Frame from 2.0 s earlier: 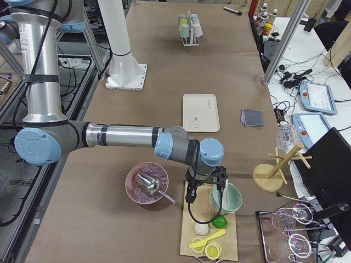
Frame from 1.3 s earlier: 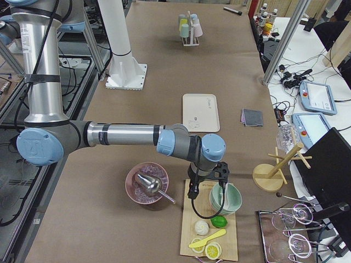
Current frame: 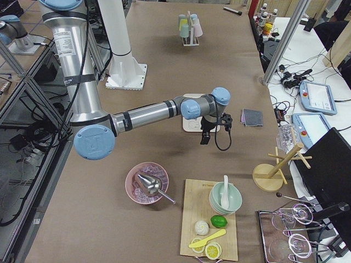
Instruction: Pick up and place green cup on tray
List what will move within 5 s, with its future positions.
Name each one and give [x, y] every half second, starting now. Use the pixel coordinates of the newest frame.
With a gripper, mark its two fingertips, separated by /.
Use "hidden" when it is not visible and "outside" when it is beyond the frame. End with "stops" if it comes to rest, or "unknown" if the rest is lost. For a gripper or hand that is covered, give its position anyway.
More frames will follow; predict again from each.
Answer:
cream rectangular tray: [201, 113] [201, 113] [201, 113] [201, 113] [201, 113] [201, 113] [201, 113] [201, 111] [202, 110] [203, 107] [204, 96]
robot's left gripper: outside outside/[193, 3] [188, 5]/[189, 10] [187, 8]/[186, 14] [189, 12]/[186, 19] [189, 13]/[185, 20] [185, 20]/[179, 27] [181, 21]/[173, 28] [184, 19]/[174, 26] [182, 23]/[173, 26] [177, 28]/[168, 28]
robot's right gripper: [202, 130]/[202, 144] [204, 128]/[205, 141] [204, 125]/[203, 137] [201, 124]/[201, 135] [200, 126]/[199, 136] [198, 130]/[198, 135] [198, 131]/[198, 134] [198, 132]/[198, 133] [199, 131]/[199, 132] [199, 122]/[199, 123] [200, 113]/[200, 113]

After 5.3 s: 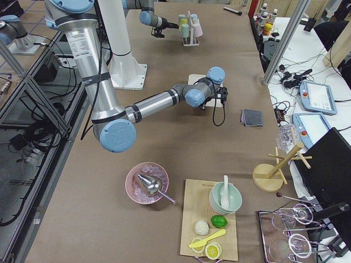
cream rectangular tray: [205, 90] [200, 81] [195, 72] [189, 67] [189, 68] [189, 70] stops
robot's left gripper: [176, 29]/[168, 28] [177, 31]/[169, 29] [178, 34]/[171, 31] [179, 36]/[172, 33] [179, 36]/[173, 32] [180, 36]/[174, 33] [183, 37]/[176, 34] [184, 35]/[178, 32] [186, 35]/[179, 32] stops
robot's right gripper: [200, 106]/[200, 107] [196, 94]/[196, 95] [192, 86]/[192, 86] [187, 80]/[187, 80] [186, 80]/[186, 81] [186, 81]/[186, 82] [190, 79]/[190, 86] [201, 85]/[201, 97] [204, 98]/[207, 110] [206, 121]/[212, 135] [203, 139]/[208, 154]

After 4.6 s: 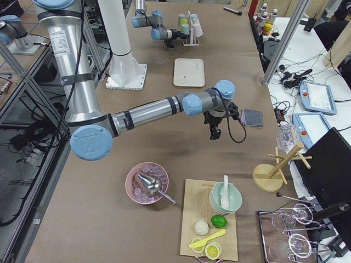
green cup: [185, 31] [185, 31] [185, 31] [186, 30] [186, 30] [186, 28] [186, 26] [187, 24] [187, 21] [188, 19] [189, 18]
robot's left gripper: [187, 37]/[180, 34] [188, 35]/[181, 32] [188, 36]/[182, 32] [188, 37]/[182, 33] [188, 36]/[182, 33] [188, 35]/[183, 32] [188, 33]/[183, 30] [188, 30]/[183, 27] [189, 28]/[183, 25] [190, 26]/[184, 23] [191, 24]/[185, 21]
robot's right gripper: [206, 124]/[212, 138] [202, 141]/[207, 157] [194, 156]/[197, 173] [187, 164]/[189, 182] [185, 167]/[185, 186] [184, 168]/[183, 187] [182, 172]/[180, 192] [181, 175]/[179, 194] [181, 176]/[178, 196] [183, 176]/[180, 196] [185, 177]/[182, 197]

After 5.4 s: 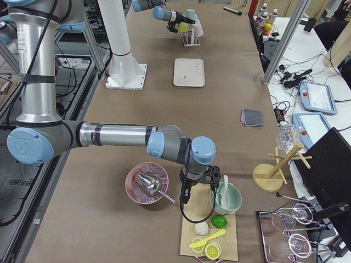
green cup: [190, 16] [193, 17] [196, 18] [196, 21] [196, 25] [196, 30] [195, 33] [194, 36] [194, 42] [195, 49] [196, 56]
robot's left gripper: [193, 23]/[187, 21] [196, 20]/[190, 19] [199, 23]/[193, 23] [201, 25]/[195, 27] [201, 27]/[195, 30] [201, 30]/[195, 36] [199, 33]/[194, 41] [198, 35]/[193, 44] [198, 42]/[192, 50] [200, 52]/[195, 60] [200, 55]/[195, 63]
robot's right gripper: [185, 179]/[183, 199] [185, 180]/[182, 200] [184, 181]/[181, 201] [183, 182]/[180, 202] [183, 180]/[180, 200] [182, 180]/[178, 200] [180, 181]/[176, 201] [179, 182]/[175, 202] stops

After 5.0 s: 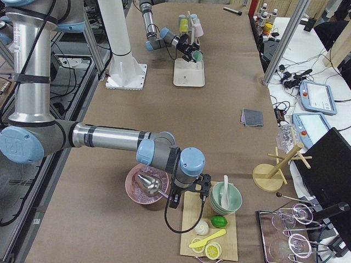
green cup: [196, 56] [196, 59] [195, 62] [195, 63] [194, 65] [194, 66] [193, 67] stops
robot's left gripper: [200, 55]/[195, 63] [199, 58]/[193, 65] [200, 61]/[194, 68] [199, 64]/[193, 70] [199, 64]/[193, 71] [198, 64]/[192, 71] [197, 64]/[191, 70] [195, 65]/[189, 70] [195, 65]/[188, 70] [195, 64]/[189, 68] [199, 62]/[193, 66]

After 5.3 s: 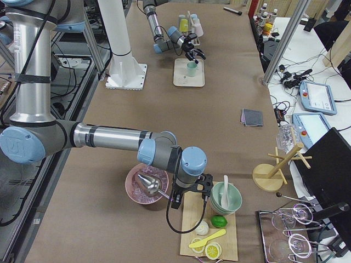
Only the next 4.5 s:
robot's left gripper: [204, 60]/[197, 63] [209, 56]/[202, 60] [215, 49]/[208, 53] [224, 36]/[218, 40] [230, 21]/[225, 24] [230, 5]/[226, 7] outside outside outside outside

